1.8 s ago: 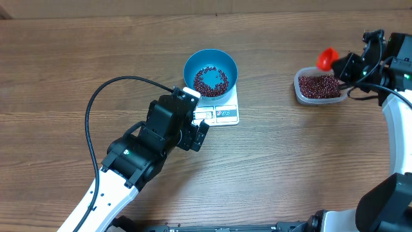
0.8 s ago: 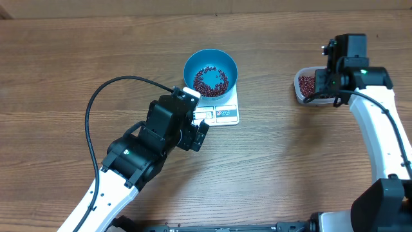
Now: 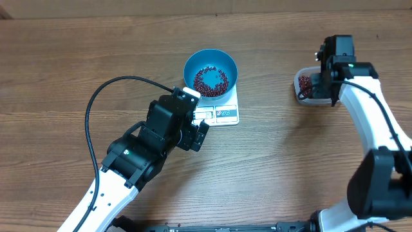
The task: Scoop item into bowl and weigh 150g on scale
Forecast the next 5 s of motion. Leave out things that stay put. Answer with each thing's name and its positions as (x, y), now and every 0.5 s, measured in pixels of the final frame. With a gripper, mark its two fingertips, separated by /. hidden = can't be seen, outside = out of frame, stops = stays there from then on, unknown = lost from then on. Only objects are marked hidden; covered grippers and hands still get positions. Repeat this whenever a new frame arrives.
robot's right gripper: (327, 88)/(327, 88) (319, 92)/(319, 92) (316, 92)/(316, 92) (312, 92)/(312, 92) (312, 91)/(312, 91) (310, 90)/(311, 90) (314, 90)/(314, 90) (323, 90)/(324, 90) (322, 90)/(322, 90) (320, 90)/(320, 90) (328, 92)/(328, 92)

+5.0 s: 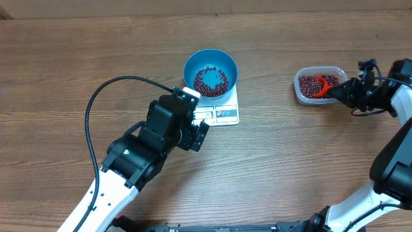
red measuring scoop: (323, 87) (322, 86) (326, 83) (326, 79) (323, 73) (280, 74) (251, 75) (233, 68) (219, 63) (218, 61) (219, 59)
robot's right gripper: (328, 92)/(328, 92) (328, 91)/(328, 91) (334, 88)/(334, 88) (336, 86)/(336, 86) (333, 81)/(333, 81) (291, 81)/(291, 81) (265, 79)/(265, 79) (247, 70)/(247, 70) (230, 66)/(230, 66) (231, 66)/(231, 66) (233, 63)/(233, 63)

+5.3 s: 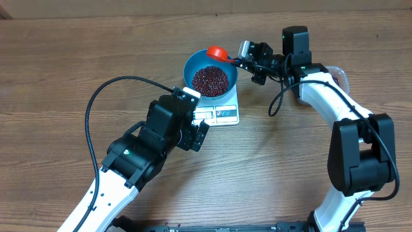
red measuring scoop: (220, 55) (224, 66) (240, 77) (286, 69) (318, 67) hidden hidden hidden hidden hidden (315, 87)
robot's right gripper: (233, 61)/(233, 61) (240, 70)/(240, 70) (251, 82)/(251, 82) (294, 76)/(294, 76) (318, 81)/(318, 81) (332, 84)/(332, 84) (326, 88)/(326, 88) (326, 90)/(326, 90) (321, 92)/(321, 92) (312, 92)/(312, 92) (310, 91)/(310, 91)

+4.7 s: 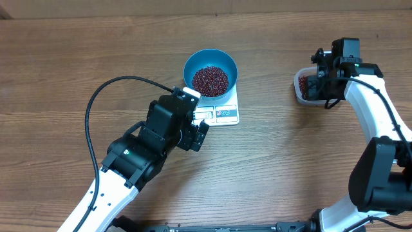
red measuring scoop: hidden (315, 87) (316, 86) (319, 85) (323, 84) (324, 79) (307, 67) (278, 63) (246, 62) (221, 61) (218, 62)
robot's right gripper: (309, 92)/(309, 92) (316, 92)/(316, 92) (314, 94)/(314, 94) (317, 92)/(317, 92) (326, 91)/(326, 91) (331, 90)/(331, 90) (318, 78)/(318, 78) (273, 68)/(273, 68) (241, 69)/(241, 69) (232, 71)/(232, 71) (233, 70)/(233, 70)

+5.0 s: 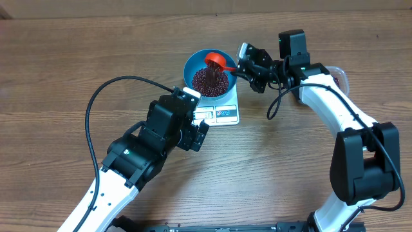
red measuring scoop: (218, 62) (216, 57) (238, 51) (260, 44) hidden hidden hidden hidden hidden hidden hidden
robot's right gripper: (233, 70)/(233, 70) (232, 64)/(232, 64) (239, 62)/(239, 62) (275, 61)/(275, 61) (313, 76)/(313, 76) (324, 87)/(324, 87) (324, 91)/(324, 91) (330, 97)/(330, 97) (332, 95)/(332, 95) (331, 98)/(331, 98) (331, 103)/(331, 103)

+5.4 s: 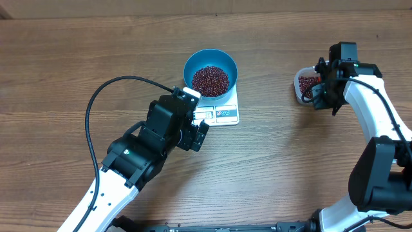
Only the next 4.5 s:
red measuring scoop: (319, 81) (315, 81) (311, 82) (308, 82) (309, 84) (312, 85) (312, 85) (312, 85) (315, 84) (319, 81)
robot's right gripper: (322, 103)/(322, 103) (314, 104)/(314, 104) (309, 105)/(309, 105) (304, 103)/(304, 103) (304, 102)/(304, 102) (312, 99)/(312, 99) (308, 98)/(308, 98) (308, 97)/(308, 97) (313, 96)/(313, 96) (319, 94)/(319, 94)

